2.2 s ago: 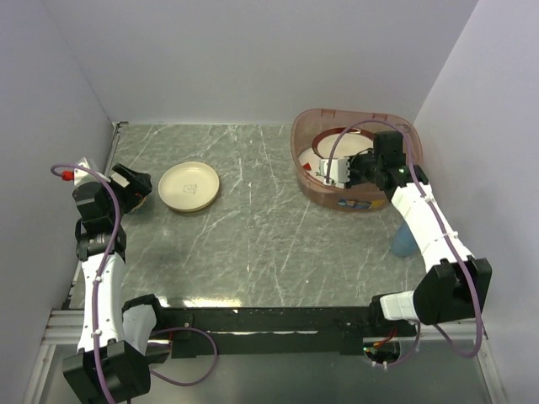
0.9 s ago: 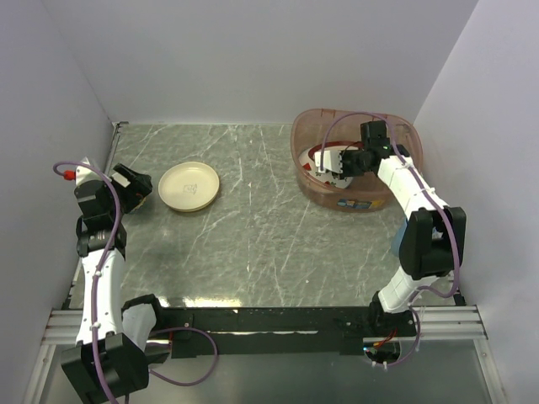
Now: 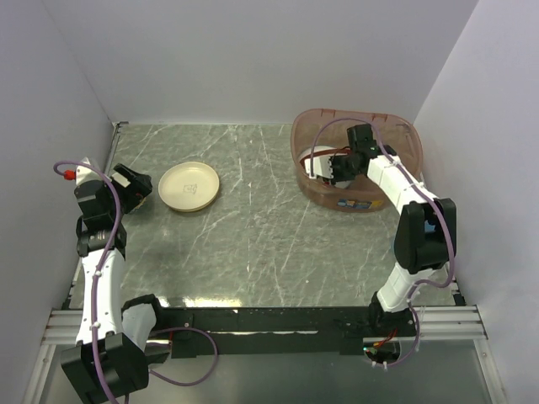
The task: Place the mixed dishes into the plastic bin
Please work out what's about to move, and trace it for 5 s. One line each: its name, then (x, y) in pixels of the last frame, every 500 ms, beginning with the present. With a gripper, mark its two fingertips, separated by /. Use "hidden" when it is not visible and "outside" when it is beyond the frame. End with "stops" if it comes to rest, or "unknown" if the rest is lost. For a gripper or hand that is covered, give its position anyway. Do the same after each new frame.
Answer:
red-rimmed plate: (330, 156) (328, 157) (328, 157) (327, 160) (326, 162) stops
robot's left gripper: (126, 194)/(148, 177) (126, 194)/(148, 177) (127, 195)/(148, 177) (126, 195)/(148, 177) (126, 195)/(148, 177) (126, 195)/(148, 178) (126, 196)/(147, 178) (128, 195)/(149, 178) (138, 195)/(159, 179) (151, 206)/(169, 190) (163, 214)/(179, 196)
robot's right gripper: (332, 174)/(331, 171) (330, 175)/(330, 172) (330, 175)/(329, 170) (329, 178)/(328, 172) (326, 180)/(326, 175) (323, 184)/(323, 180) (322, 188)/(321, 181) (326, 168)/(328, 154) (325, 152)/(342, 133) (332, 170)/(352, 156) (344, 172)/(360, 163)

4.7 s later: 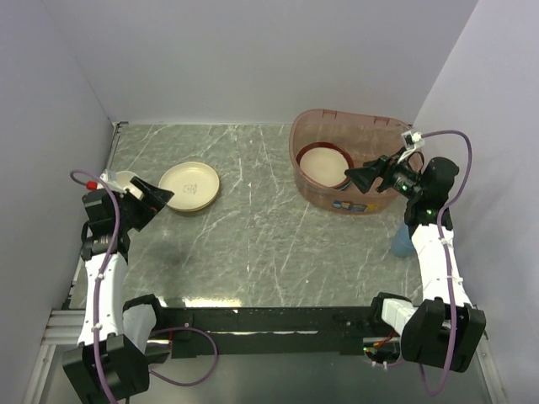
cream plate: (189, 186) (189, 186) (189, 186) (189, 186) (189, 186) (189, 186) (189, 185) (191, 186) (188, 182) (199, 179) (216, 179)
robot's left gripper: (155, 210)/(171, 193) (165, 214)/(183, 193) (164, 216)/(182, 196) (167, 215)/(179, 203) (168, 210)/(176, 200) (169, 208)/(176, 201) (171, 207)/(175, 203) (172, 205)/(172, 205) (161, 196)/(161, 196) (173, 190)/(173, 190) (184, 187)/(184, 187)
robot's right gripper: (346, 170)/(363, 163) (344, 173)/(359, 164) (343, 174)/(358, 165) (343, 175)/(357, 165) (343, 176)/(357, 166) (343, 176)/(357, 166) (343, 176)/(357, 166) (342, 176)/(357, 166) (342, 176)/(357, 167) (342, 179)/(356, 167) (320, 192)/(336, 173)

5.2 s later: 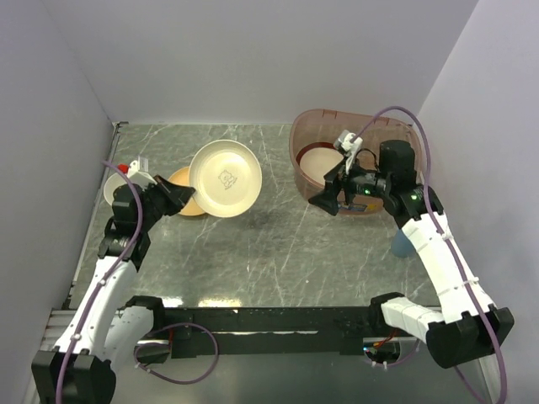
cream plate: (225, 178) (248, 183) (269, 186) (281, 187) (293, 179) (320, 166) (330, 157) (336, 151) (339, 147) (339, 149) (337, 152)
robot's left gripper: (193, 189)/(193, 188) (214, 193)/(214, 193) (236, 191)/(236, 191) (245, 194)/(245, 194) (237, 193)/(261, 193) (188, 174)/(216, 173) (168, 179)/(198, 178) stops
robot's right gripper: (309, 199)/(323, 177) (304, 197)/(320, 177) (298, 188)/(316, 176) (305, 179)/(312, 177) (319, 174)/(320, 174) (346, 162)/(347, 162) (357, 153)/(358, 153) (365, 146)/(366, 146) (364, 144)/(365, 144) (362, 145)/(363, 145) (360, 151)/(361, 151)

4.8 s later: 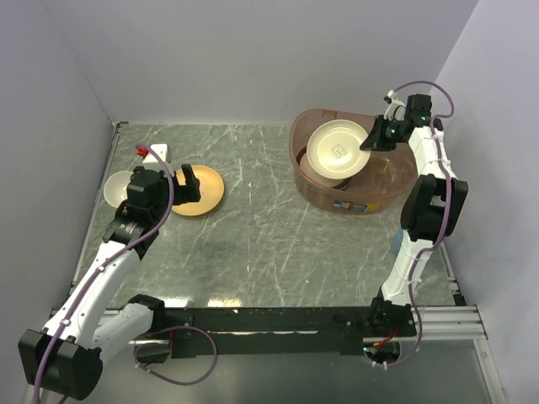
cream plate: (339, 150) (335, 156) (331, 161) (326, 163) stops
robot's left gripper: (168, 182)/(198, 181) (168, 182)/(198, 182) (169, 183)/(199, 182) (169, 183)/(199, 182) (169, 183)/(199, 182) (168, 182)/(198, 182) (169, 183)/(199, 180) (185, 203)/(207, 194) (185, 232)/(203, 210) (183, 227)/(194, 212) (185, 210)/(185, 209)
robot's right gripper: (362, 148)/(362, 148) (356, 153)/(357, 153) (353, 157)/(354, 157) (347, 156)/(354, 156) (344, 157)/(353, 157) (343, 164)/(353, 163) (346, 157)/(361, 152) (349, 184)/(369, 175) stops

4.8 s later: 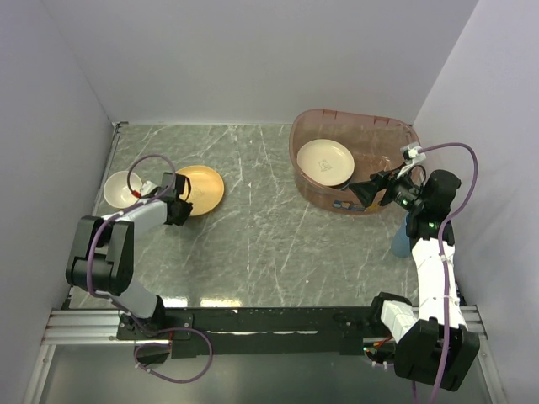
orange plate: (194, 190) (210, 185) (226, 179) (235, 173) (242, 171) (250, 171) (259, 171) (270, 173) (276, 173) (287, 171) (305, 163)
robot's left gripper: (185, 217)/(187, 213) (185, 208)/(185, 208) (199, 190)/(199, 190) (208, 170)/(208, 170) (210, 171)/(210, 171) (222, 176)/(222, 176) (226, 179)/(226, 179) (239, 181)/(239, 181) (234, 182)/(256, 180) (215, 175)/(243, 181) (193, 179)/(224, 188)
robot's right gripper: (351, 184)/(370, 175) (349, 185)/(368, 175) (344, 186)/(361, 172) (309, 180)/(325, 157) (305, 178)/(321, 157) (297, 183)/(313, 165) (293, 184)/(307, 168) (295, 174)/(306, 169) (303, 170)/(303, 170) (312, 167)/(312, 167) (334, 159)/(334, 159)

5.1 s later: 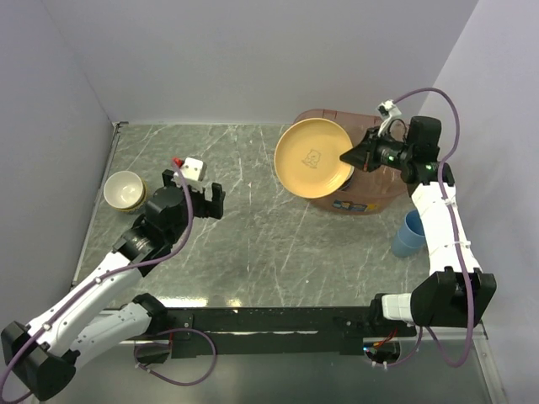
orange plate: (314, 158) (325, 149) (329, 143) (333, 140) (334, 139) (332, 146) (328, 156) (325, 162) stops
robot's left gripper: (193, 183)/(224, 192) (196, 190)/(226, 200) (196, 191)/(226, 200) (196, 191)/(225, 200) (196, 191)/(226, 201) (196, 192)/(226, 202) (196, 193)/(225, 202) (192, 190)/(222, 199) (185, 185)/(216, 192) (163, 185)/(192, 178) (144, 209)/(157, 185)
robot's right gripper: (341, 156)/(342, 156) (353, 148)/(353, 148) (357, 144)/(357, 144) (360, 137)/(360, 137) (359, 141)/(359, 141) (357, 146)/(358, 146) (349, 153)/(354, 154) (346, 150)/(368, 149) (353, 145)/(378, 139) (352, 178)/(376, 169) (349, 182)/(370, 172)

